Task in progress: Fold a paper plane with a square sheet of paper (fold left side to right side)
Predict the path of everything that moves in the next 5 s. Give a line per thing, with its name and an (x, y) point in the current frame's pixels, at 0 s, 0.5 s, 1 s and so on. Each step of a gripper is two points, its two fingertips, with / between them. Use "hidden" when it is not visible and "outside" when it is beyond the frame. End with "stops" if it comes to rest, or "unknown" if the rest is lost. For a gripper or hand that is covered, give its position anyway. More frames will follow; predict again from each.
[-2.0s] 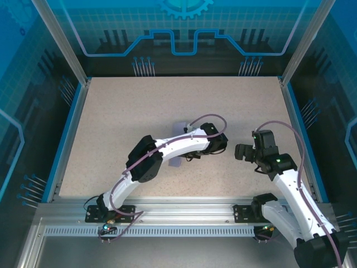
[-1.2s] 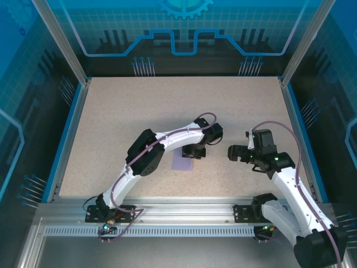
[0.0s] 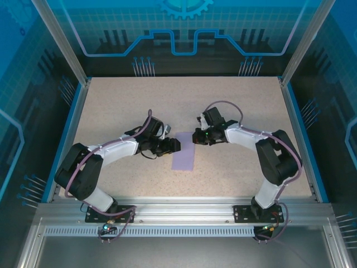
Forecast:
robot's left gripper: (171, 152)/(180, 149) (171, 155)/(179, 152) (171, 156)/(180, 154) (172, 158)/(180, 156) (175, 156)/(178, 155) (177, 155)/(177, 155) (177, 157)/(177, 157) (177, 158)/(177, 158) (177, 158)/(177, 158) (168, 155)/(175, 151) (179, 145)/(182, 144)
robot's right gripper: (194, 140)/(194, 140) (193, 141)/(193, 141) (193, 142)/(193, 142) (193, 142)/(193, 142) (193, 142)/(193, 142) (190, 141)/(193, 141) (185, 150)/(196, 143) (178, 175)/(188, 164) (179, 168)/(181, 166) (181, 169)/(181, 169) (183, 171)/(183, 171)

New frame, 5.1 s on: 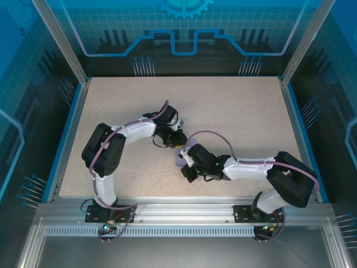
robot's left gripper: (183, 146)/(186, 146) (189, 152)/(190, 151) (189, 151)/(190, 151) (189, 151)/(190, 151) (189, 151)/(190, 151) (189, 151)/(190, 151) (189, 151)/(190, 151) (188, 148)/(193, 148) (177, 139)/(180, 139) (178, 153)/(180, 153) (184, 158)/(186, 157)
robot's right gripper: (183, 170)/(183, 170) (186, 169)/(186, 169) (191, 164)/(191, 164) stops

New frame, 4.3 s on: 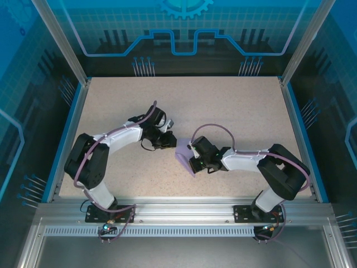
robot's left gripper: (174, 147)/(176, 147) (183, 156)/(184, 155) (184, 160)/(186, 159) (183, 162)/(184, 162) stops
robot's right gripper: (192, 164)/(192, 164) (192, 164)/(192, 164) (192, 164)/(192, 164) (191, 164)/(191, 164) (191, 163)/(191, 163) (191, 164)/(193, 163) (194, 159)/(196, 159) (187, 168)/(187, 168) (184, 168)/(184, 168) (186, 170)/(186, 170) (186, 170)/(186, 170)

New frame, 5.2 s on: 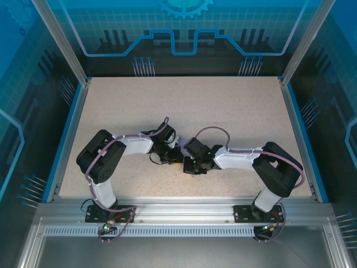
robot's left gripper: (181, 163)/(182, 163) (181, 163)/(183, 163) (182, 163)/(183, 163) (182, 164)/(183, 163) (182, 164)/(183, 164) (182, 164)/(183, 164) (182, 164)/(183, 164) (182, 164)/(183, 164) (180, 163)/(182, 163) (185, 167)/(187, 167) (185, 170)/(187, 170)
robot's right gripper: (186, 170)/(186, 170) (189, 171)/(189, 171) (190, 172)/(190, 172) (191, 173)/(191, 173) (193, 175)/(193, 175) (195, 180)/(195, 180) (194, 172)/(194, 172) (193, 174)/(193, 174) stops

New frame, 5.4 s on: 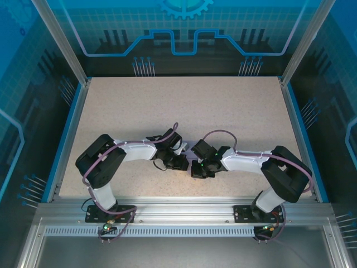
robot's left gripper: (186, 170)/(187, 170) (187, 167)/(189, 167) (187, 168)/(188, 169) (186, 168)/(187, 168) (183, 165)/(184, 165) (178, 160)/(179, 160) (176, 157)/(177, 158) (170, 153)/(173, 153) (158, 145)/(166, 143) (161, 159)/(169, 154) (166, 162)/(174, 157)
robot's right gripper: (194, 176)/(194, 176) (194, 176)/(194, 176) (194, 176)/(194, 176) (194, 176)/(194, 176) (194, 175)/(194, 175) (194, 174)/(194, 174) (193, 174)/(193, 174) (193, 174)/(193, 174) (189, 153)/(194, 152) (187, 158)/(195, 156) (192, 158)/(192, 158)

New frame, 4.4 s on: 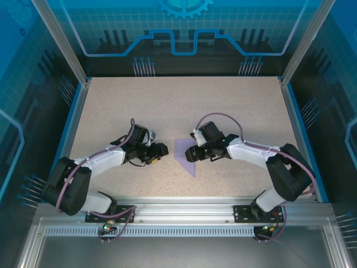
robot's left gripper: (160, 158)/(168, 154) (165, 162)/(173, 157) (174, 157)/(181, 153) (178, 153)/(185, 150) (179, 151)/(186, 147) (179, 150)/(187, 145) (179, 149)/(187, 144) (182, 149)/(185, 146) (183, 149)/(185, 147) (182, 149)/(184, 147) (178, 149)/(185, 146)
robot's right gripper: (187, 156)/(196, 154) (191, 158)/(192, 157) (194, 159)/(195, 159) (196, 153)/(204, 150) (191, 167)/(199, 163) (189, 170)/(198, 166) (189, 170)/(198, 166) (188, 171)/(196, 166) (187, 169)/(192, 166) (189, 169)/(193, 168) (191, 169)/(191, 169)

